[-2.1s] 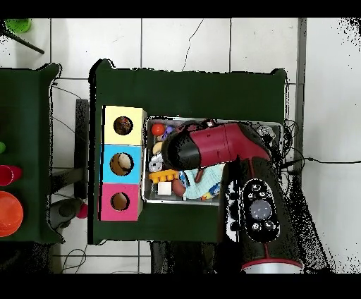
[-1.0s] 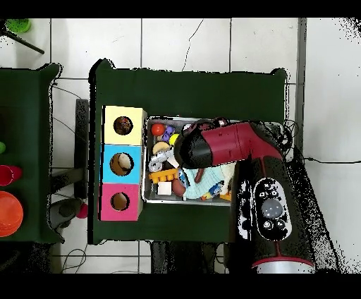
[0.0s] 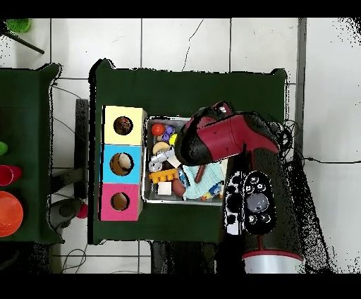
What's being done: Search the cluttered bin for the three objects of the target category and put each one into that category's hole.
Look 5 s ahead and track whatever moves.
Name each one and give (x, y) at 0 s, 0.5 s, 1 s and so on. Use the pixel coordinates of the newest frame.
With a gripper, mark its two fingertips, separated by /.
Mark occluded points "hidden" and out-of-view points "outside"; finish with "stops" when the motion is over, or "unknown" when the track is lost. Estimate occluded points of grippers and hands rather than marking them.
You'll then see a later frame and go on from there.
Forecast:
gripper: (214, 106)/(225, 101) (213, 109)/(223, 103) (219, 114)/(229, 109) (233, 117)/(243, 113) (229, 119)/(240, 115) (224, 120)/(235, 117) (220, 121)/(231, 119) (212, 129)/(223, 127) (207, 134)/(218, 132) (202, 136)/(213, 133) (203, 139)/(213, 136)

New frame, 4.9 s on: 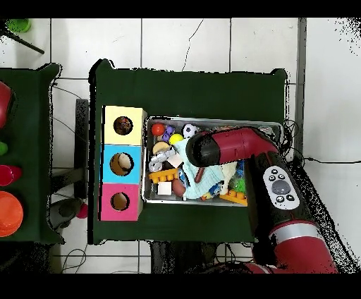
gripper: (202, 137)/(213, 134) (205, 141)/(215, 138) (209, 143)/(219, 139) (214, 145)/(224, 140) (216, 149)/(225, 144) (217, 150)/(226, 145) (220, 145)/(220, 145) (219, 145)/(219, 145) (213, 145)/(213, 145) (201, 140)/(201, 140) (192, 142)/(192, 142)

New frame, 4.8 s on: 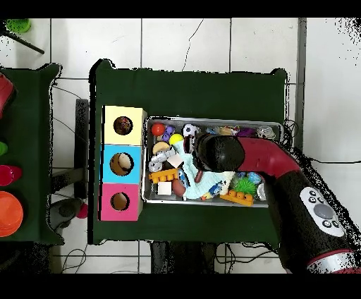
gripper: (196, 140)/(196, 140) (185, 143)/(185, 143) (167, 141)/(167, 141) (147, 136)/(147, 136) (136, 137)/(136, 137) (125, 143)/(125, 143) (114, 144)/(114, 144) (107, 143)/(107, 143) (109, 135)/(109, 135) (111, 129)/(111, 129) (113, 130)/(113, 130)

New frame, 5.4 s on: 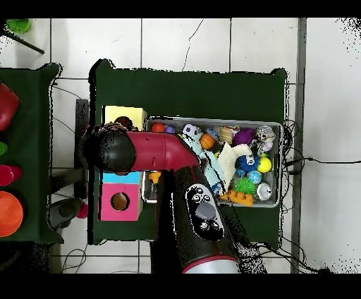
gripper: (117, 129)/(117, 129) (118, 130)/(118, 130) (115, 126)/(115, 126) (114, 116)/(114, 116) (114, 113)/(114, 113) (116, 116)/(116, 116) (119, 114)/(119, 114) (118, 113)/(122, 112) (113, 113)/(126, 112) (115, 113)/(128, 113) (117, 123)/(130, 123)

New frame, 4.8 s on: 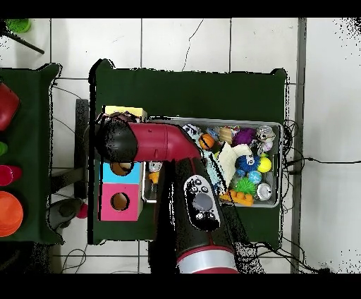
gripper: (117, 117)/(130, 117) (116, 128)/(130, 127) (116, 126)/(124, 126) (118, 126)/(118, 126) (117, 123)/(117, 123) (114, 119)/(114, 119) (116, 118)/(116, 118) (120, 119)/(120, 119) (123, 121)/(123, 121) (121, 123)/(121, 123) (117, 123)/(117, 123)

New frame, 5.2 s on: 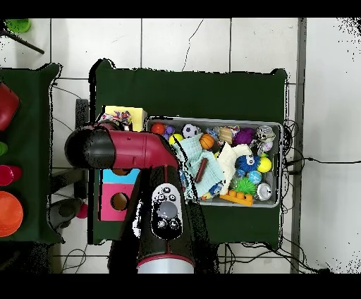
gripper: (116, 124)/(116, 124) (122, 127)/(122, 127) (124, 123)/(124, 123) (126, 121)/(126, 121) (127, 121)/(127, 121) (124, 114)/(124, 114) (122, 113)/(122, 113) stops

